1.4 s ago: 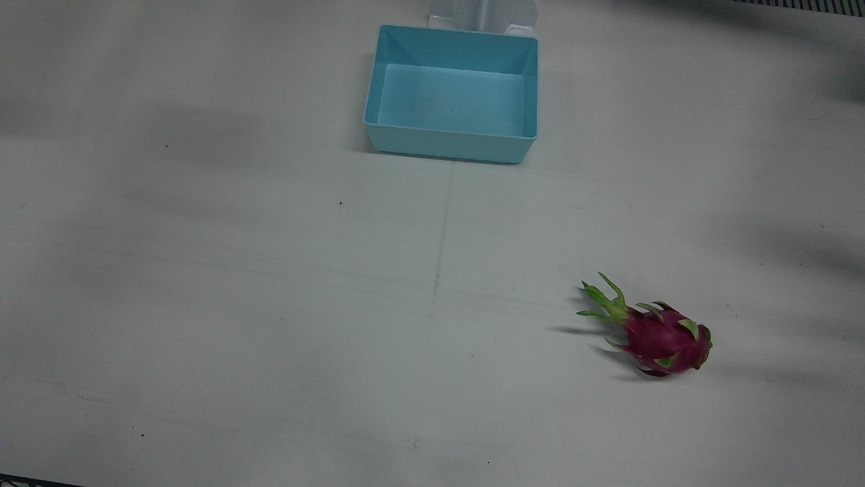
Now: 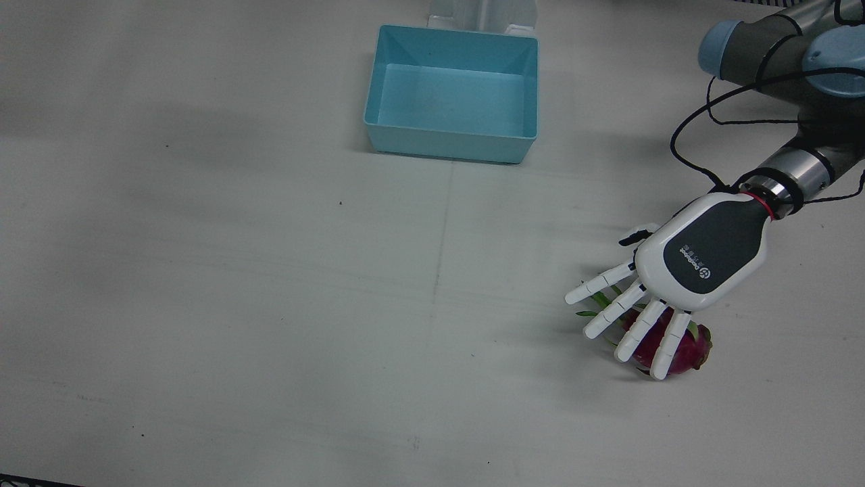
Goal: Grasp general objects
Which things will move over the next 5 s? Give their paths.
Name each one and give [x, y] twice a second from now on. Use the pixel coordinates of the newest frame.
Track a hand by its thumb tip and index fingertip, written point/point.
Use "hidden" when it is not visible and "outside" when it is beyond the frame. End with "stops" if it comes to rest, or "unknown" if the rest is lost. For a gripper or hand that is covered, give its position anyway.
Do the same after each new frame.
dragon fruit: [658, 334] [658, 334] [659, 334] [661, 331] [663, 329] [664, 329] [665, 324] [666, 319] [652, 307] [614, 266] [554, 192]
five-fingered robot hand: [622, 242]/[569, 299] [641, 269]/[589, 323] [658, 292]/[606, 346] [655, 296]/[610, 360] [653, 301]/[615, 373] [653, 302]/[615, 376] [644, 290]/[625, 365] [634, 277]/[637, 353] [616, 279]/[626, 338] [578, 247]/[582, 296] [520, 170]/[513, 221]

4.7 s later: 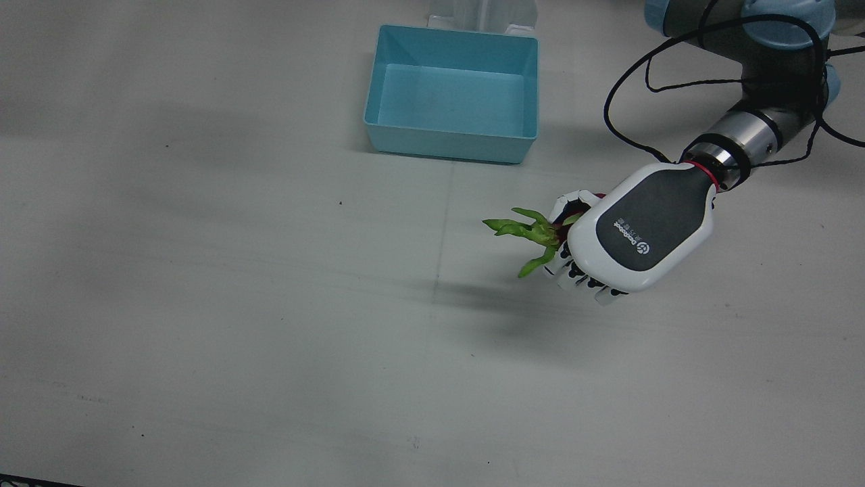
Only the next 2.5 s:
dragon fruit: [592, 239] [525, 156] [458, 73] [431, 74] [422, 95] [423, 95]
five-fingered robot hand: [556, 222]/[554, 271] [492, 131]/[481, 183] [429, 40]/[408, 95] [419, 23]/[387, 81] [433, 29]/[380, 97] [449, 27]/[368, 118]

